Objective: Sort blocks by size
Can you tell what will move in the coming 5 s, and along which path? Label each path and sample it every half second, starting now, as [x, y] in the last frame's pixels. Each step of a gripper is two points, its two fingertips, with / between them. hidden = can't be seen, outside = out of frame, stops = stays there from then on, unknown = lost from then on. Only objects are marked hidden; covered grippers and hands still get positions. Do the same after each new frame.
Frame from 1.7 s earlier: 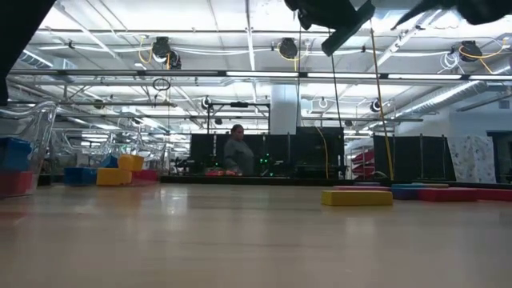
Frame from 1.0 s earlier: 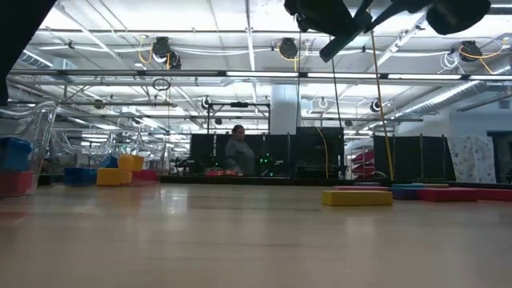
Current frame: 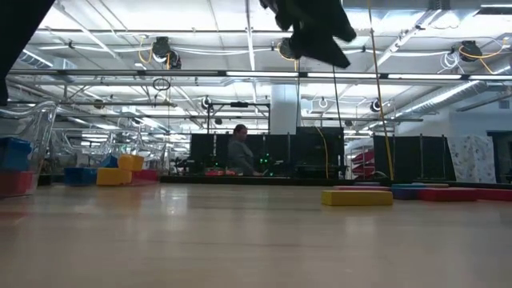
yellow long block: [357, 198] [357, 198] [357, 198] [357, 198] [355, 194] [361, 128] [377, 27] [375, 10] [369, 2] [367, 2] hidden
robot's left gripper: [346, 62]/[349, 37] [354, 115]/[366, 96] [356, 168]/[373, 158] [347, 186]/[366, 184] [348, 202]/[357, 205] [362, 132]/[367, 130] [374, 30]/[379, 23] [378, 7]/outside outside outside [368, 19]/outside
robot's right gripper: outside outside outside outside outside outside/[504, 13] outside/[417, 1] outside/[406, 1] outside outside outside

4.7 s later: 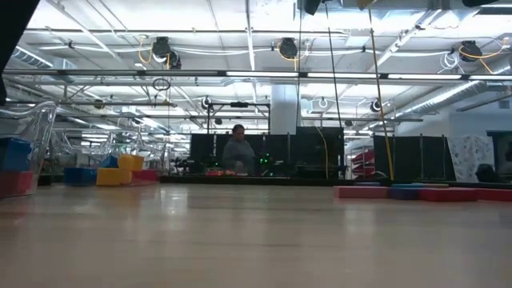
pink long block: [362, 192] [362, 192] [362, 192] [362, 192] [360, 192] [361, 150] [360, 73] [361, 26] [363, 7] [368, 3] [376, 5]
robot's left gripper: outside [362, 56]/[375, 38] [363, 141]/[376, 139] [360, 179]/[374, 183] [355, 191]/[364, 194] [352, 175]/[357, 176] [355, 61]/[359, 57] [358, 19]/[362, 14] [363, 7]/[366, 3] outside [370, 23]/[377, 15]
robot's right gripper: outside outside outside outside outside outside [451, 15]/[465, 30] outside/[413, 5] outside outside outside

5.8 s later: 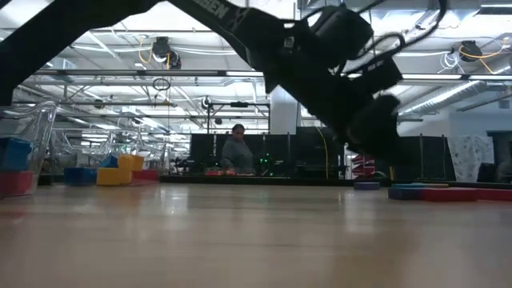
dark blue long block: [417, 194] [417, 194] [417, 194] [416, 194] [418, 161] [433, 33] hidden hidden hidden hidden hidden
red long block: [448, 194] [448, 194] [448, 194] [450, 195] [459, 195] stops
robot's left gripper: [403, 164]/[416, 167] [397, 178]/[414, 181] [397, 175]/[415, 174] [396, 200]/[417, 203] [396, 186]/[405, 187] [408, 32]/[414, 24] outside outside outside outside outside
robot's right gripper: outside outside outside outside outside outside/[490, 9] outside outside outside outside outside

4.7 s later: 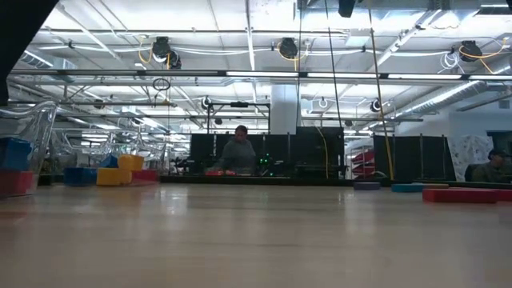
red long block: [459, 195] [459, 195] [459, 195] [459, 195] [459, 195] [459, 195] [459, 195] [456, 195] [462, 102] [413, 2] [414, 22]
robot's left gripper: outside outside outside outside [427, 89]/[447, 73] [429, 161]/[453, 162] [433, 178]/[454, 181] [438, 198]/[455, 201] [439, 122]/[446, 115] [407, 2]/outside [394, 31]/[394, 17]

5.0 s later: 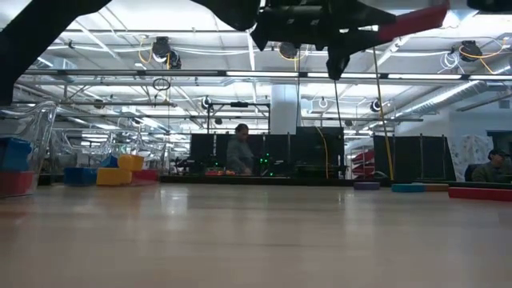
red long block: [414, 22] [420, 17] [431, 12] [478, 22] hidden hidden hidden hidden hidden hidden hidden
red long block: [483, 194] [483, 194] [483, 194] [483, 194] [483, 194] [483, 194] [483, 194] [483, 194] [483, 194] [457, 161] [431, 128]
robot's left gripper: [394, 31]/[394, 17] [395, 31]/[395, 16] [406, 16]/[406, 1] [404, 27]/outside [385, 54]/[389, 21] [381, 61]/[385, 28] [373, 70]/[379, 36] [353, 4]/outside outside outside outside
robot's right gripper: outside outside/[422, 28] [439, 8]/[436, 26] [503, 16]/[499, 28] outside outside [497, 47]/[508, 58] [488, 138]/[499, 139] [489, 187]/[499, 186] [495, 202]/[497, 200] [441, 149]/[443, 150]

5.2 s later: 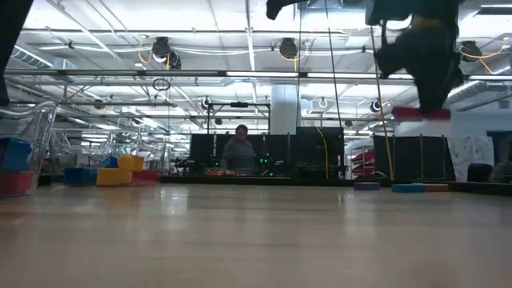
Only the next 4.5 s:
red long block: [421, 114] [490, 69] hidden hidden hidden hidden hidden hidden hidden hidden
small purple block: [366, 186] [366, 186] [366, 186] [366, 186] [366, 186] [366, 186] [366, 186] [366, 186] [360, 182] [346, 166]
robot's left gripper: outside outside outside outside [318, 3]/outside [304, 25]/[311, 5] [297, 34]/[303, 19] [279, 55]/[282, 43] [270, 62]/[271, 51] [272, 62]/[274, 52]
robot's right gripper: [428, 118]/[430, 120] [510, 67]/[507, 73] outside outside outside [393, 103]/[413, 106] [383, 157]/[409, 155] [362, 169]/[384, 170] [354, 192]/[375, 192] [345, 154]/[352, 156]

